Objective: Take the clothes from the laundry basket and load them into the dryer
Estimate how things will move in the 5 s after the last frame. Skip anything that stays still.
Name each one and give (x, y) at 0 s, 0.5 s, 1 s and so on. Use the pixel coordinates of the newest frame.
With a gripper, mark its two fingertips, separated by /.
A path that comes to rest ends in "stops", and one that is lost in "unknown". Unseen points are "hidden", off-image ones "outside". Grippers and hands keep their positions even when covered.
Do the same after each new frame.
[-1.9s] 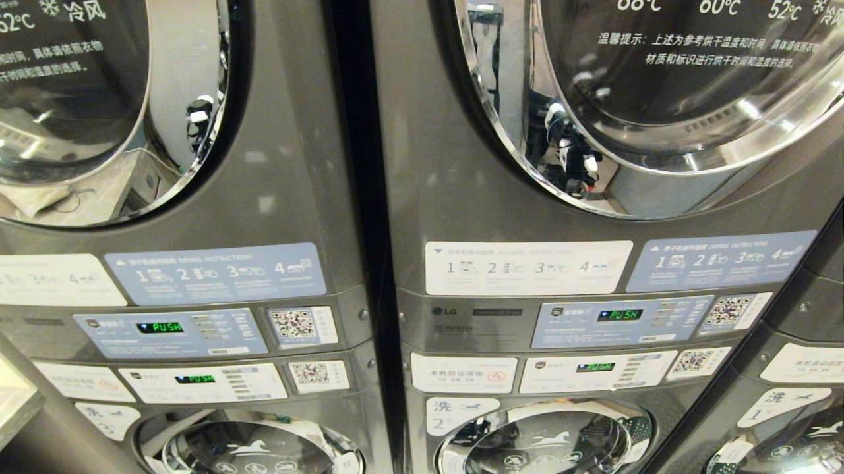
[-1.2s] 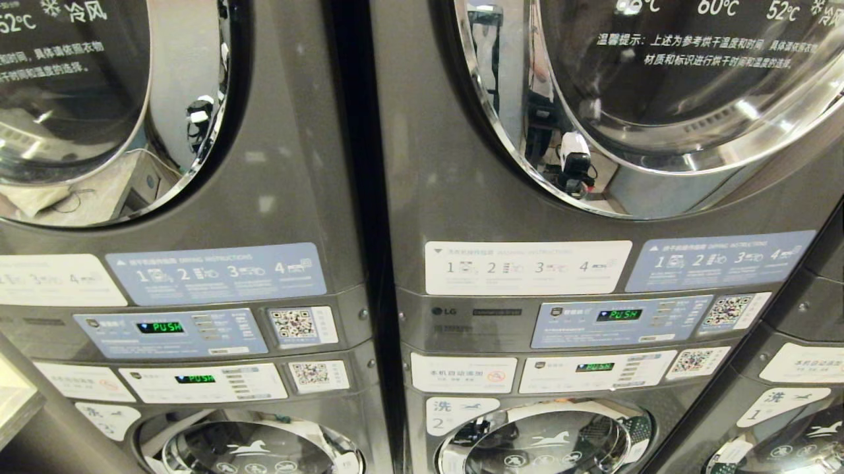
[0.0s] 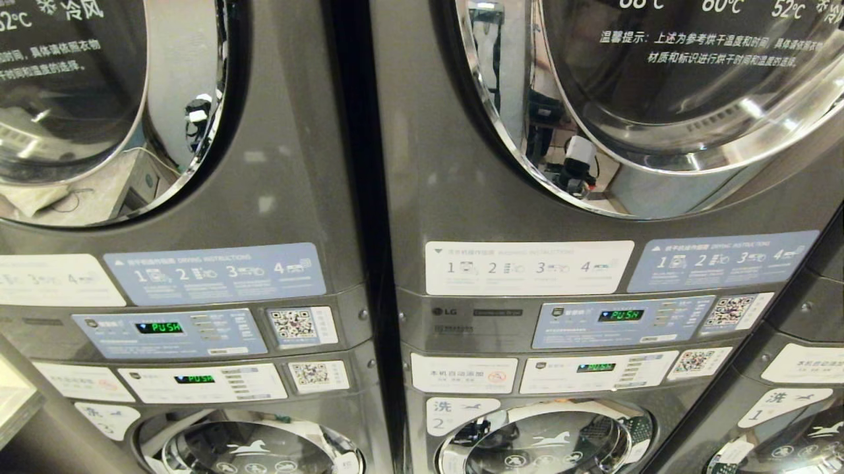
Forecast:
round chrome-rimmed dryer door: (673, 82) (673, 82) (673, 82) (673, 82) (673, 82) (680, 87) (698, 97) (723, 110) (738, 116) stops
right gripper: outside (585, 13)/(588, 1) outside (451, 3)/(455, 0) (443, 4)/(447, 0) outside outside outside outside outside outside

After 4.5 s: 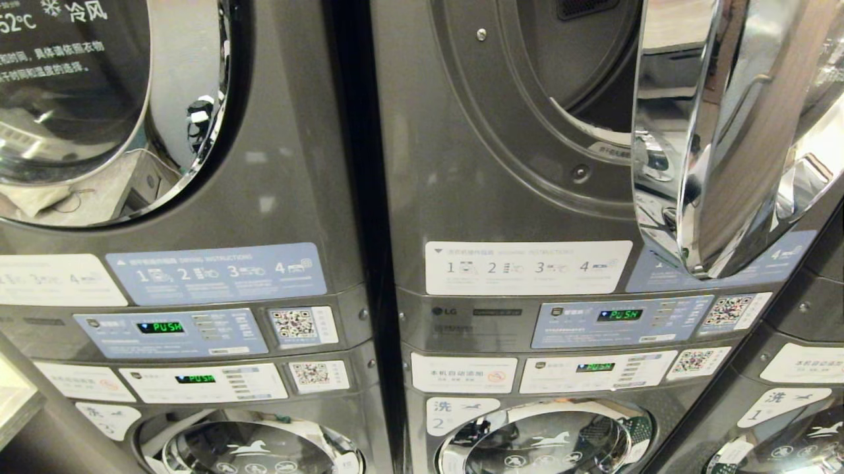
round chrome-rimmed dryer door: (742, 118) (741, 118) (741, 118) (740, 118) (740, 118) (740, 118) (723, 116) (606, 111) (462, 105) (332, 103) (282, 101)

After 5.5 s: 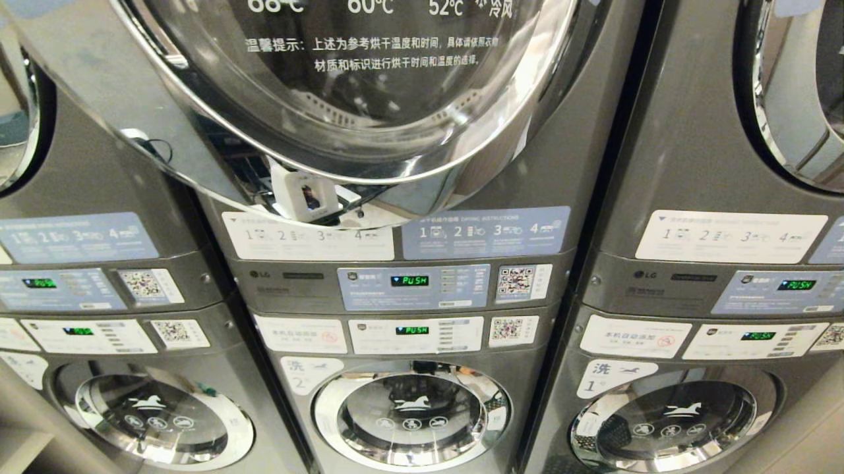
round chrome-rimmed dryer door: (322, 86) (347, 72) (344, 71) (344, 71) (344, 71) (344, 71) (344, 71) (350, 77) (394, 93) (519, 110) (685, 122)
left gripper: outside outside outside outside (104, 46)/(99, 35) (137, 42)/(132, 32) (150, 46)/(145, 36) (135, 39)/(129, 28) (152, 43)/(144, 28) (269, 54)/(262, 36) (479, 58)/(475, 43)

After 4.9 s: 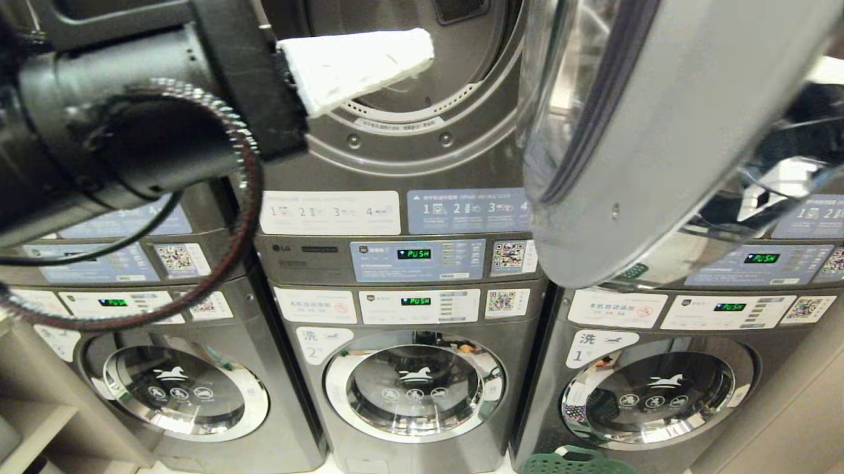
round chrome-rimmed dryer door: (679, 121) (702, 126) (719, 127) (716, 119) (713, 113) (713, 112) (713, 112) (713, 112) (714, 112) (715, 110) (716, 102)
left gripper: (431, 55)/(427, 39) (610, 67)/(607, 52) (765, 80)/(763, 67) (640, 104)/(638, 95) (379, 169)/(376, 162) (219, 279)/(215, 270) outside outside outside outside outside

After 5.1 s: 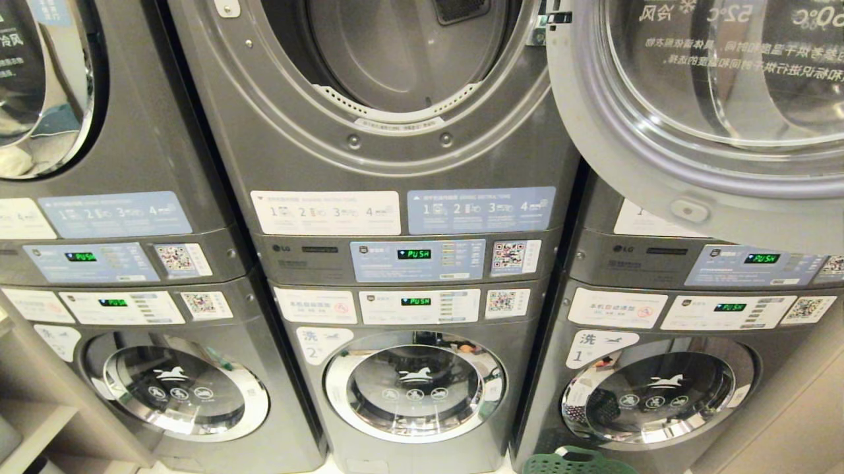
right gripper: outside outside (823, 142)/(828, 133) (806, 182)/(811, 172) (787, 341)/(793, 332) outside outside outside outside outside outside

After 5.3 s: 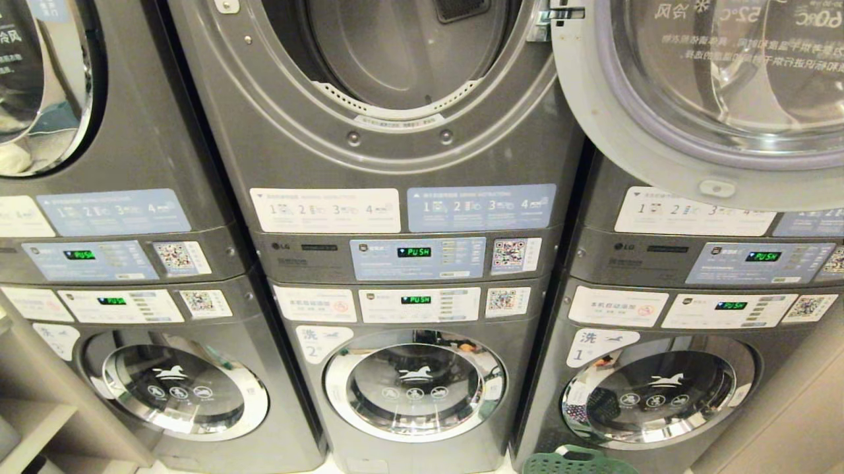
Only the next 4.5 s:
round chrome-rimmed dryer door: (720, 84) (720, 82) (721, 78) (722, 75) (723, 71) (725, 65) (729, 55) (736, 42) (748, 26) hidden

